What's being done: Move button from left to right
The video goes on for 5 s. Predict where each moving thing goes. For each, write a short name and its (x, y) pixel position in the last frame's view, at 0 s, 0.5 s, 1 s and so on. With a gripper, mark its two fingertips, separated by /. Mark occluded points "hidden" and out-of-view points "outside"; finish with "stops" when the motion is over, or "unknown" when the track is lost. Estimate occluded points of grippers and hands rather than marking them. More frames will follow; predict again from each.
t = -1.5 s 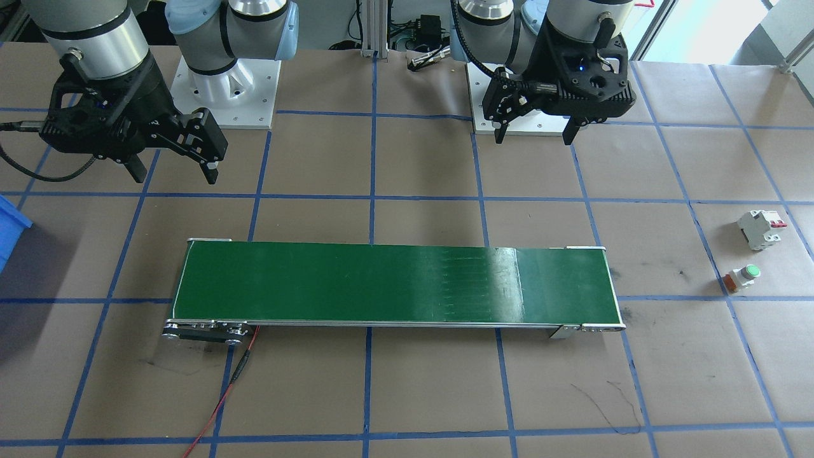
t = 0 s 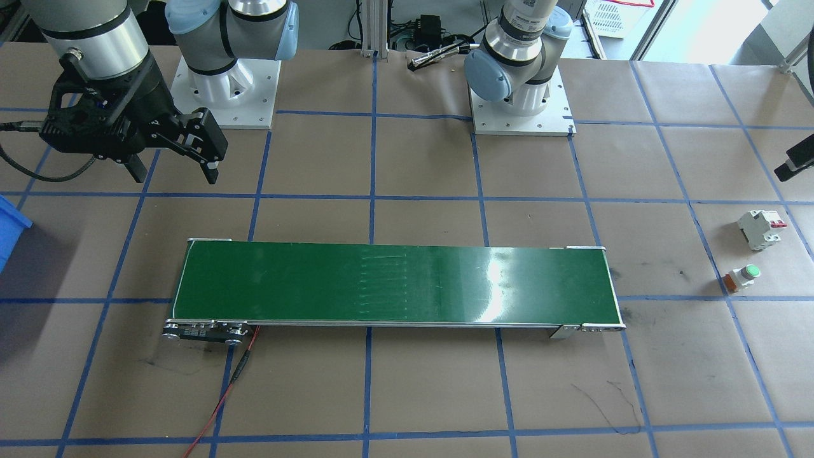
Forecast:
green push button with white and orange base: (741, 277) (741, 277) (741, 277) (741, 277) (741, 277) (741, 278) (742, 280) (746, 282) (748, 288) stops
robot's left gripper: outside/(784, 176) outside/(797, 224) outside/(788, 253) (813, 266)/(774, 274) (778, 269)/(741, 276) (769, 277)/(732, 281) (748, 281)/(732, 282) (754, 271)/(739, 271) (766, 272)/(732, 273) (761, 280)/(724, 280) (761, 282)/(723, 281)

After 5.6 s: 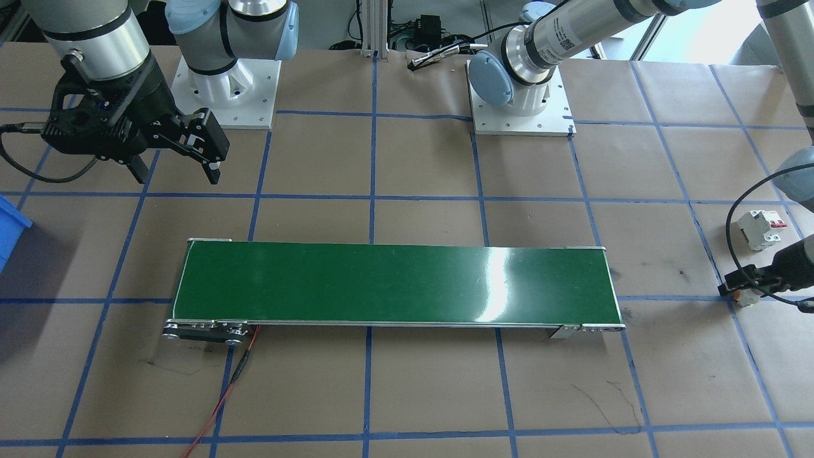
green push button with white and orange base: (747, 294) (746, 294) (746, 294) (746, 294) (746, 294) (747, 294) (748, 294) (750, 293) (760, 290) (769, 287) (768, 282)
robot's left gripper: (762, 293)/(724, 292) (758, 297)/(720, 291) (760, 294)/(722, 286) (767, 299)/(728, 291) (767, 302)/(727, 290) (767, 302)/(727, 287) (772, 304)/(731, 285) (760, 304)/(736, 291) (750, 299)/(747, 298) (754, 296)/(754, 296) (776, 280)/(776, 280)

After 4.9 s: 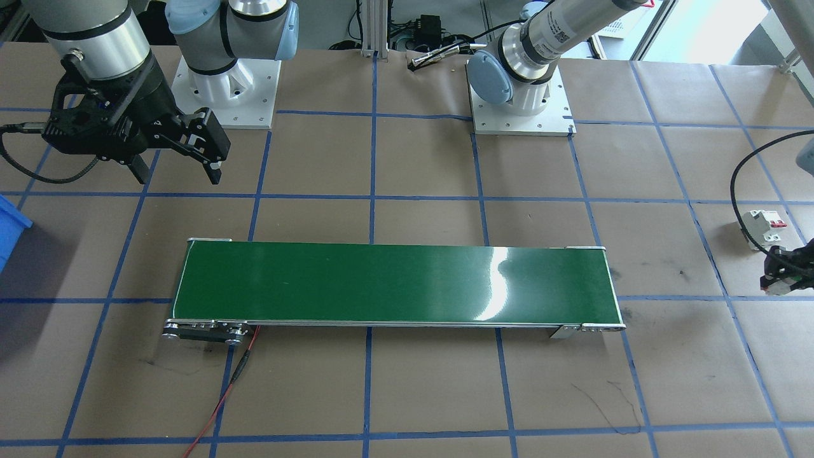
green push button with white and orange base: (777, 284) (726, 275) (675, 267) (626, 260) (604, 265) (583, 271) (562, 276) (551, 277) (540, 278) (521, 278) (489, 278)
robot's left gripper: (776, 285)/(776, 285) (754, 266)/(754, 266) (670, 262)/(670, 262) (622, 264)/(622, 264) (575, 279)/(575, 279) (566, 279)/(566, 279) (565, 280)/(565, 281) (565, 270)/(565, 292) (566, 260)/(565, 297) (568, 258)/(565, 299) (584, 263)/(567, 298)
robot's right gripper: (215, 180)/(149, 179) (215, 181)/(149, 180) (215, 181)/(149, 180) (215, 181)/(149, 180) (215, 181)/(149, 180) (215, 182)/(150, 180) (215, 182)/(149, 181) (214, 181)/(149, 180) (214, 181)/(148, 180) (214, 183)/(148, 182) (227, 219)/(168, 217)

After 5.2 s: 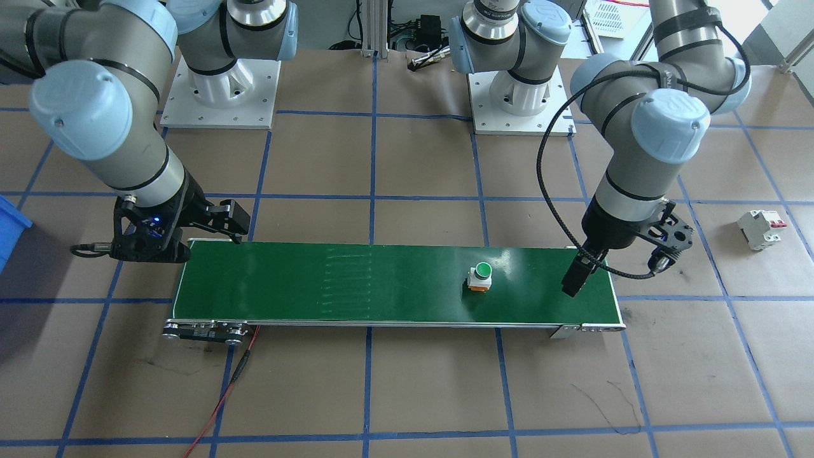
green push button with white and orange base: (480, 277) (449, 277) (419, 276) (391, 276) (365, 275) (337, 275) (293, 275) (259, 274) (213, 269) (149, 258) (112, 252)
robot's left gripper: (595, 258)/(571, 291) (632, 182)/(585, 210) (607, 116)/(540, 131) (605, 106)/(531, 110) (595, 114)/(522, 113) stops
robot's right gripper: (237, 237)/(182, 235) (245, 260)/(193, 258) (262, 265)/(217, 264) (265, 264)/(223, 263) (265, 264)/(222, 263) (275, 264)/(232, 262) (288, 265)/(243, 263) (270, 269)/(241, 266) (238, 269)/(238, 269) (176, 265)/(176, 265) (62, 224)/(62, 224)

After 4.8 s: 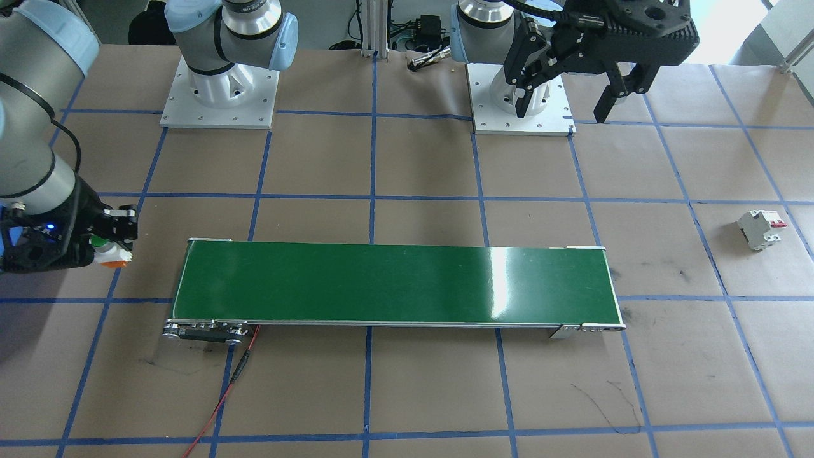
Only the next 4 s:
robot's right gripper: (111, 244)/(111, 244) outside outside outside outside outside outside (83, 127)/(8, 137) (180, 153)/(102, 160)

